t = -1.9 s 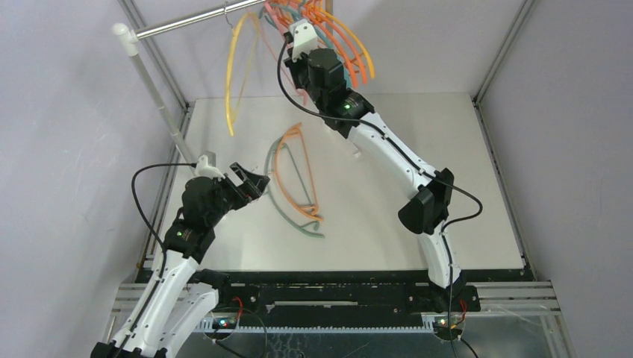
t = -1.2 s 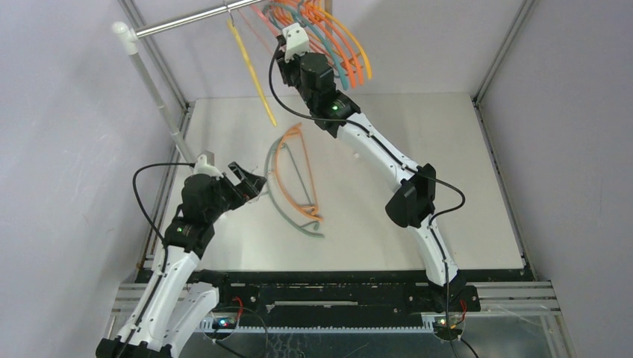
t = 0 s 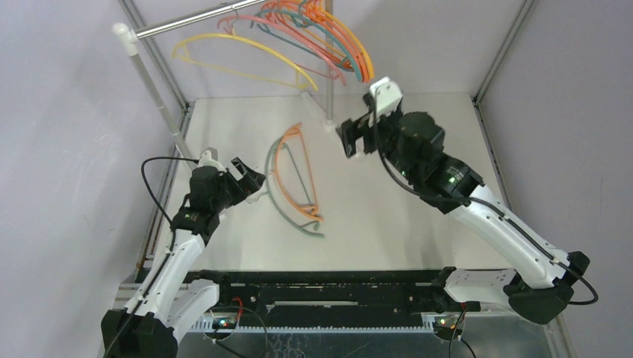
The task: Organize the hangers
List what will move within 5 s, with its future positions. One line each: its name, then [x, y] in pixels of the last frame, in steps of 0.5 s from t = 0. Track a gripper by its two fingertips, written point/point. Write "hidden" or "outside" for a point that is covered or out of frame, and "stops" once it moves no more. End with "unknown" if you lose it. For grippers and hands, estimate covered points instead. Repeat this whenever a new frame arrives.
light orange hanger: [295, 175] [295, 175] [295, 175] [295, 175] [295, 175] [295, 175] [290, 169] [280, 156] [281, 161] [283, 165] [281, 166]
pink hanger: [283, 46] [283, 47] [287, 46] [288, 47] [289, 49] [290, 49] [292, 51] [302, 51] [293, 50] stops
robot's left gripper: [243, 189]/[263, 176] [244, 204]/[263, 189] [242, 212]/[261, 198] [241, 216]/[260, 201] [241, 219]/[261, 206] [235, 216]/[257, 204] [240, 204]/[260, 195] [263, 189]/[285, 185] [263, 191]/[286, 186] [257, 195]/[278, 190] [262, 199]/[284, 193]
robot's right gripper: [336, 129]/[365, 111] [303, 198]/[318, 179] [279, 181]/[291, 170] [273, 173]/[285, 167] [268, 168]/[278, 164] [274, 169]/[276, 168] [277, 164]/[277, 164] [265, 132]/[265, 132] [263, 137]/[263, 137] stops

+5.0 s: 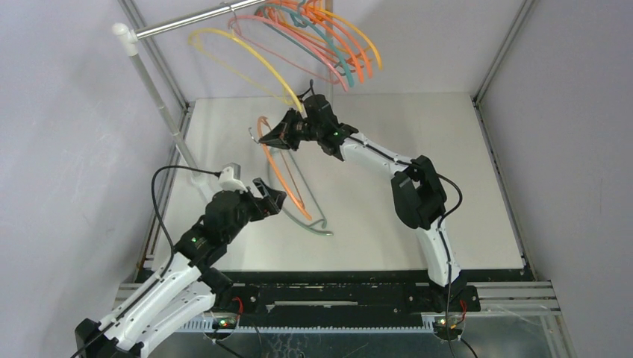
light orange hanger: [281, 166] [283, 169] [283, 170] [282, 171] [273, 157] [258, 153] [240, 166] [221, 116] [205, 77] [195, 57] [223, 58]
yellow hanger: [248, 64] [251, 67] [248, 69] [245, 71] [243, 72] [244, 72] [249, 71] [252, 64] [252, 58] [250, 58] [266, 59]
robot's left gripper: [263, 198]/[284, 192] [267, 189]/[287, 185] [280, 193]/[300, 189] [287, 194]/[300, 190] [280, 191]/[295, 186] [283, 195]/[285, 195] [254, 202]/[256, 201] [229, 145]/[231, 144] [212, 123]/[214, 122] [213, 102]/[215, 101] [243, 99]/[245, 99]
robot's right gripper: [262, 142]/[262, 142] [263, 147]/[263, 147] [259, 156]/[259, 156] [259, 158]/[259, 158] [252, 131]/[252, 131] [257, 135]/[257, 135] [294, 132]/[299, 140] [314, 174]/[323, 176] [319, 186]/[328, 186] [322, 189]/[331, 188] [328, 190]/[337, 190]

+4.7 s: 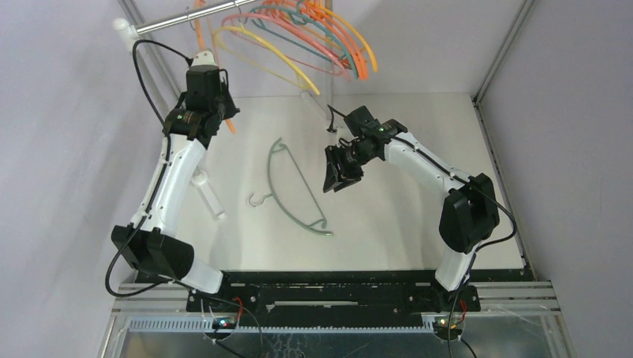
light orange hanger: [210, 57] [235, 58] [251, 61] [255, 65] [255, 65] [258, 59] [257, 59] [255, 62] [254, 63] stops
pale green hanger: [294, 192] [294, 192] [294, 192] [294, 192] [294, 192] [294, 192] [292, 186] [281, 156] [271, 162] [266, 164] [254, 164]
pink hanger: [286, 43] [290, 53] [293, 59] [294, 59] [291, 58] [297, 58] stops
robot's left gripper: [226, 104]/[228, 104] [246, 101]/[263, 97] [235, 113]/[264, 109] [217, 148]/[246, 145] [231, 186]/[256, 181] [232, 205]/[255, 196] [222, 208]/[246, 199] [239, 218]/[259, 209] [251, 203]/[271, 194] [259, 197]/[278, 190] [269, 189]/[270, 189]
robot's right gripper: [325, 190]/[334, 190] [329, 191]/[339, 190] [327, 201]/[337, 196] [309, 220]/[318, 212] [299, 223]/[307, 214] [288, 218]/[294, 213] [286, 211]/[286, 211] [270, 155]/[270, 155] [259, 166]/[259, 166] [256, 165]/[256, 165] [261, 162]/[261, 162]

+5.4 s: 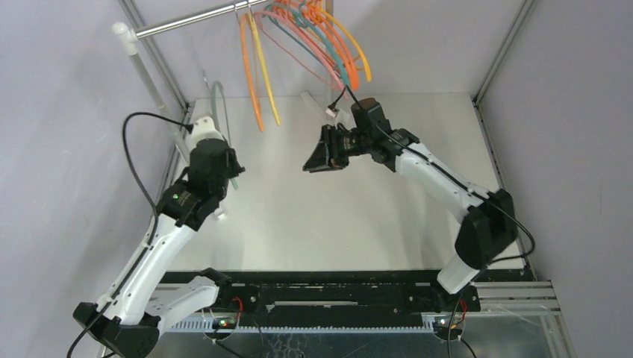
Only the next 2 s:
pale green hanger: [223, 129] [210, 92] [201, 79] [207, 71] [228, 64]
yellow hanger: [264, 65] [264, 65] [267, 62] [271, 57] [275, 56]
robot's left gripper: [231, 155]/[233, 154] [218, 126]/[220, 126] [208, 113]/[211, 112] [218, 96]/[220, 96] [240, 102]/[242, 101]
robot's right gripper: [303, 170]/[308, 171] [325, 206]/[333, 205] [327, 210]/[335, 209] [333, 206]/[341, 206] [351, 193]/[361, 192]

